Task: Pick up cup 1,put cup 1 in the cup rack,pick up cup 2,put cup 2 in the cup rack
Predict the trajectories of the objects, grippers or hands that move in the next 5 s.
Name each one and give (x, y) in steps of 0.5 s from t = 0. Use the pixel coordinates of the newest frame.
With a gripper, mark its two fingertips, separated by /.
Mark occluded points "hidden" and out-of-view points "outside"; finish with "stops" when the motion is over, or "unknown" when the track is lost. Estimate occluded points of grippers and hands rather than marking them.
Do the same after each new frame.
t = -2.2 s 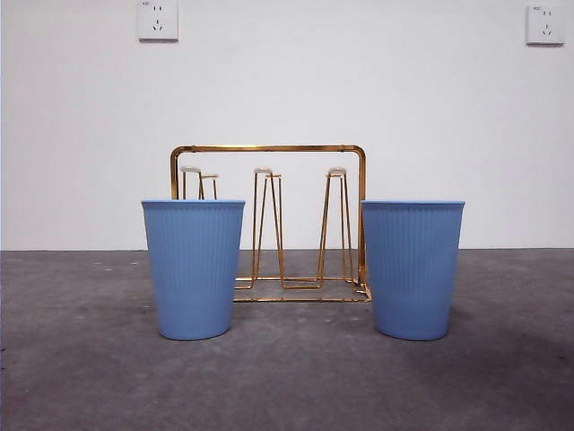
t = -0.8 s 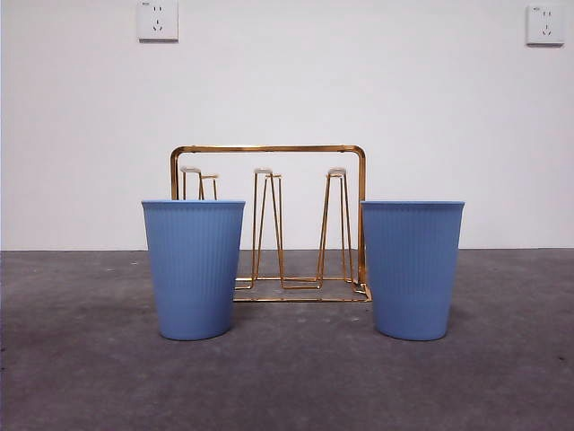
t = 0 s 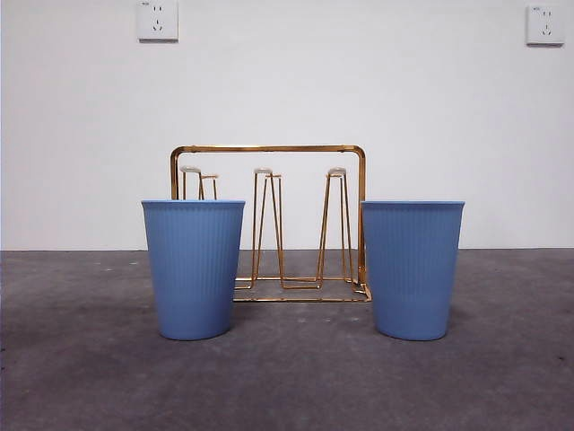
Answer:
right gripper: outside (404, 196)/(490, 214) (408, 219)/(445, 227) outside outside outside outside outside outside outside outside

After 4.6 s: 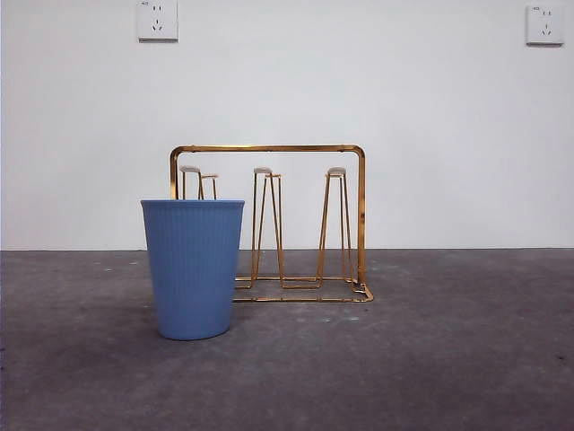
blue ribbed cup: hidden hidden hidden hidden hidden hidden hidden (336, 51) (343, 101) (335, 124) (340, 154)
left gripper: outside outside outside outside outside outside outside (302, 62)/(373, 55) (310, 113)/(377, 106) (305, 139)/(369, 130) (310, 168)/(374, 162)

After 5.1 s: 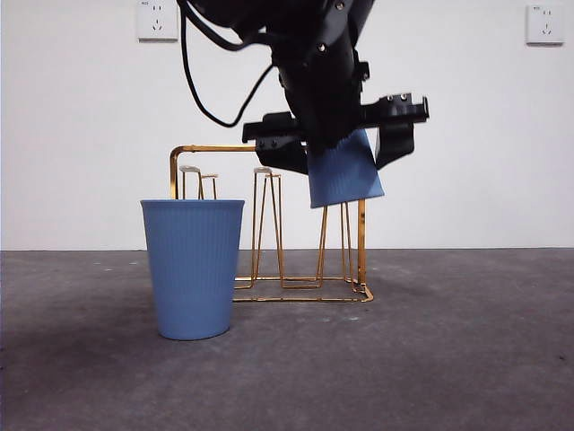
blue ribbed cup: (342, 161) (343, 194) (341, 219) (344, 221) (345, 222) (347, 221) (346, 220) (335, 218) stops
left gripper: (312, 175)/(376, 170) (313, 207)/(376, 206) (310, 232)/(373, 233) (313, 233)/(376, 233) (314, 241)/(380, 240) (319, 267)/(394, 265) (328, 295)/(412, 290) (357, 304)/(452, 295) (420, 243)/(534, 220) outside outside

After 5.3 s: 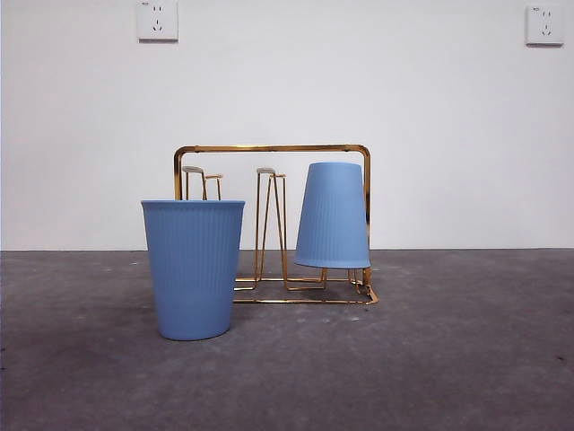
blue ribbed cup: (193, 266) (193, 266) (193, 266) (192, 188) (191, 107) hidden hidden hidden hidden hidden hidden
right gripper: outside outside (209, 141)/(283, 165) (213, 138)/(260, 152) (236, 96)/(244, 99) outside outside outside outside outside outside

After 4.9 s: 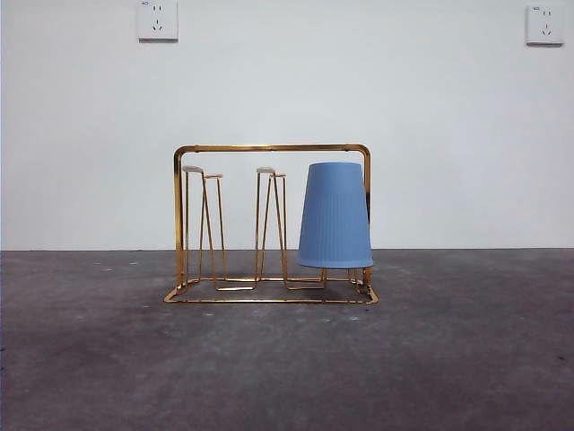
blue ribbed cup: hidden hidden hidden (157, 4) (173, 66) (182, 118) (184, 171) (191, 202) (193, 215) stops
left gripper: outside outside outside outside (139, 56)/(212, 53) (151, 111)/(220, 112) (156, 160)/(222, 166) (166, 192)/(229, 199) (167, 204)/(231, 212) (159, 208)/(226, 216) (146, 251)/(216, 247)

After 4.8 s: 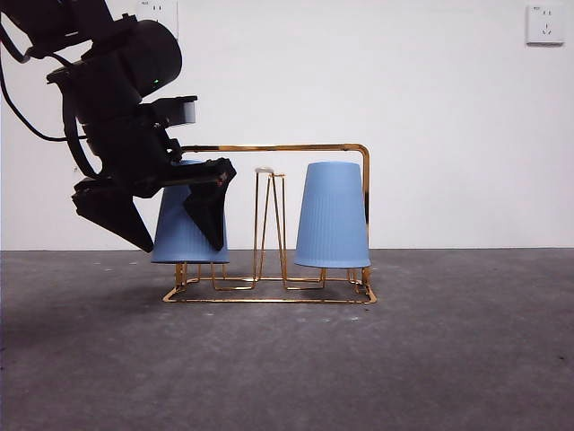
left gripper: (150, 251)/(219, 251) (138, 249)/(211, 241) (86, 184)/(163, 166) outside outside outside outside outside outside outside outside

